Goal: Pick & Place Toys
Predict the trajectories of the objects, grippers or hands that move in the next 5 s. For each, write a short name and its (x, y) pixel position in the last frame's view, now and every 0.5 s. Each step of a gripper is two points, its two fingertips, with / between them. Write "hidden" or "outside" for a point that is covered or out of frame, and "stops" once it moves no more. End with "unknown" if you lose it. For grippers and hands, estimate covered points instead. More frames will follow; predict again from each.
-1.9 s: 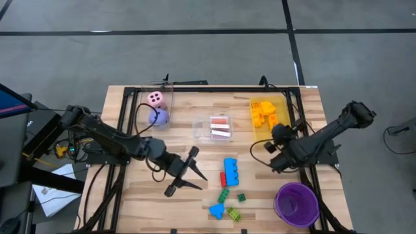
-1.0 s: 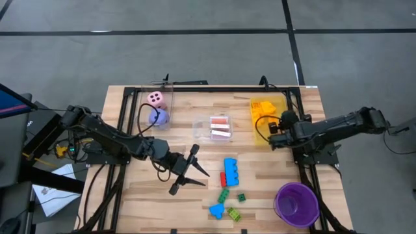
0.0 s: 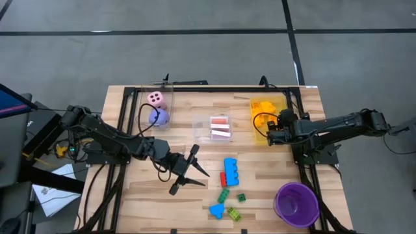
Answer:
red brick: (223, 179) (223, 179) (223, 179) (223, 179) (223, 179) (223, 179) (223, 179) (223, 179) (224, 179) (220, 188) (219, 187)
robot's left gripper: (210, 177)/(206, 185) (210, 177)/(206, 185) (210, 177)/(206, 185) (216, 166)/(215, 175) (224, 180)/(219, 193) (226, 177)/(222, 189) (225, 176)/(222, 187) (225, 175)/(222, 186) (225, 174)/(222, 185) (221, 183)/(217, 193) (222, 182)/(217, 192)
robot's right gripper: (283, 113)/(286, 112) (281, 114)/(287, 112) (274, 116)/(281, 113) (265, 123)/(271, 118) (264, 129)/(269, 123) stops

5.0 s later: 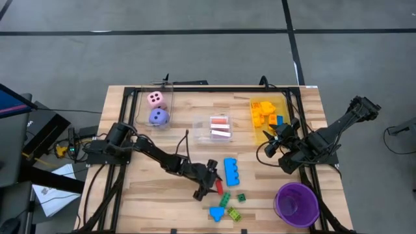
red brick: (219, 187) (220, 187) (220, 187) (220, 188) (220, 189) (220, 189) (225, 177) (226, 170) (227, 167) stops
robot's left gripper: (222, 182)/(217, 192) (222, 180)/(217, 190) (221, 180)/(216, 190) (218, 185)/(213, 194) (219, 184)/(215, 192) (219, 186)/(217, 189) (224, 173)/(224, 177) (223, 168)/(223, 172) (225, 163)/(226, 167) stops
robot's right gripper: (263, 130)/(269, 125) (263, 130)/(269, 125) (263, 130)/(269, 125) (263, 131)/(269, 126) (263, 132)/(268, 126) (263, 132)/(268, 126) (250, 146)/(253, 138) (232, 173)/(231, 164) (226, 170)/(226, 161) (225, 174)/(225, 161) (229, 171)/(229, 158)

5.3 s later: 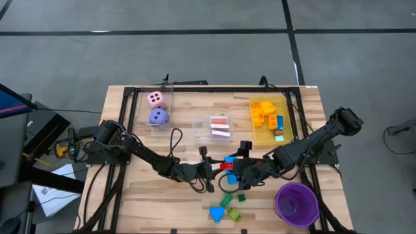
red brick: (228, 166) (228, 166) (228, 167) (243, 154) (258, 140) (267, 130) (266, 129) (265, 131) (266, 132) stops
robot's right gripper: (229, 170)/(230, 157) (229, 168)/(229, 158) (230, 167)/(230, 163) (235, 163)/(235, 159) (253, 142)/(255, 138) (268, 131)/(271, 128) (269, 129)/(272, 126) (266, 132)/(268, 129) stops

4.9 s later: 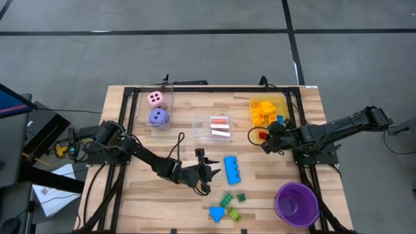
blue T-shaped block: (217, 213) (217, 213) (217, 213) (217, 213) (217, 213) (217, 213) (217, 213) (222, 207) (222, 207) (222, 213) (222, 213)
robot's left gripper: (219, 163)/(220, 169) (219, 163)/(220, 169) (220, 165)/(221, 172) (223, 189)/(219, 202) (214, 201)/(207, 214) (218, 204)/(210, 217) (219, 205)/(212, 218) (219, 196)/(214, 208) (221, 192)/(215, 204) (219, 203)/(211, 215) (223, 206)/(215, 217)
robot's right gripper: (265, 133)/(269, 129) (264, 133)/(269, 127) (262, 134)/(268, 128) (258, 139)/(262, 132) stops

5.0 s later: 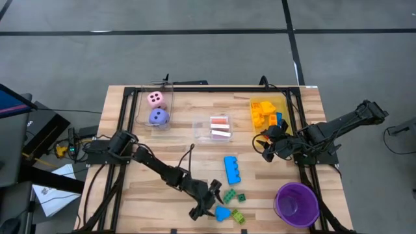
blue T-shaped block: (222, 213) (222, 213) (222, 213) (222, 213) (225, 212) (228, 211) (229, 211) (229, 211) (220, 205) (209, 197) (200, 190)
robot's left gripper: (223, 206)/(215, 217) (224, 206)/(215, 219) (223, 207)/(215, 218) (223, 205)/(216, 215) (221, 207)/(217, 213) (220, 208)/(220, 208) (214, 216)/(214, 216) (230, 211)/(230, 211) (225, 214)/(225, 214) (211, 208)/(211, 208) (195, 188)/(195, 188)

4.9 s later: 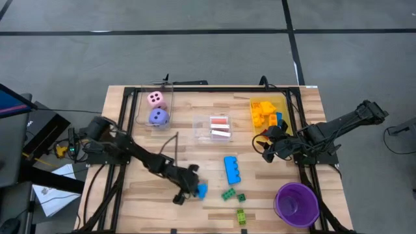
blue T-shaped block: (201, 190) (199, 187) (197, 184) (195, 184) (193, 183) (194, 183) (200, 184) (200, 184) (200, 184) (206, 181) (220, 174)
robot's left gripper: (198, 193)/(198, 193) (196, 183)/(196, 183) (205, 178)/(202, 192) (201, 177)/(201, 195) (200, 172)/(201, 190) (193, 171)/(197, 187) (193, 174)/(196, 190) (197, 173)/(196, 189) (203, 176)/(200, 192) (202, 182)/(201, 188) (218, 173)/(218, 178)
robot's right gripper: (257, 141)/(261, 134) (257, 141)/(261, 134) (257, 141)/(260, 134) (257, 141)/(261, 134) (257, 141)/(261, 134) (257, 142)/(260, 135) (257, 142)/(260, 135) (257, 142)/(260, 135) (257, 142)/(260, 135) (257, 142)/(260, 135) (249, 149)/(251, 141)

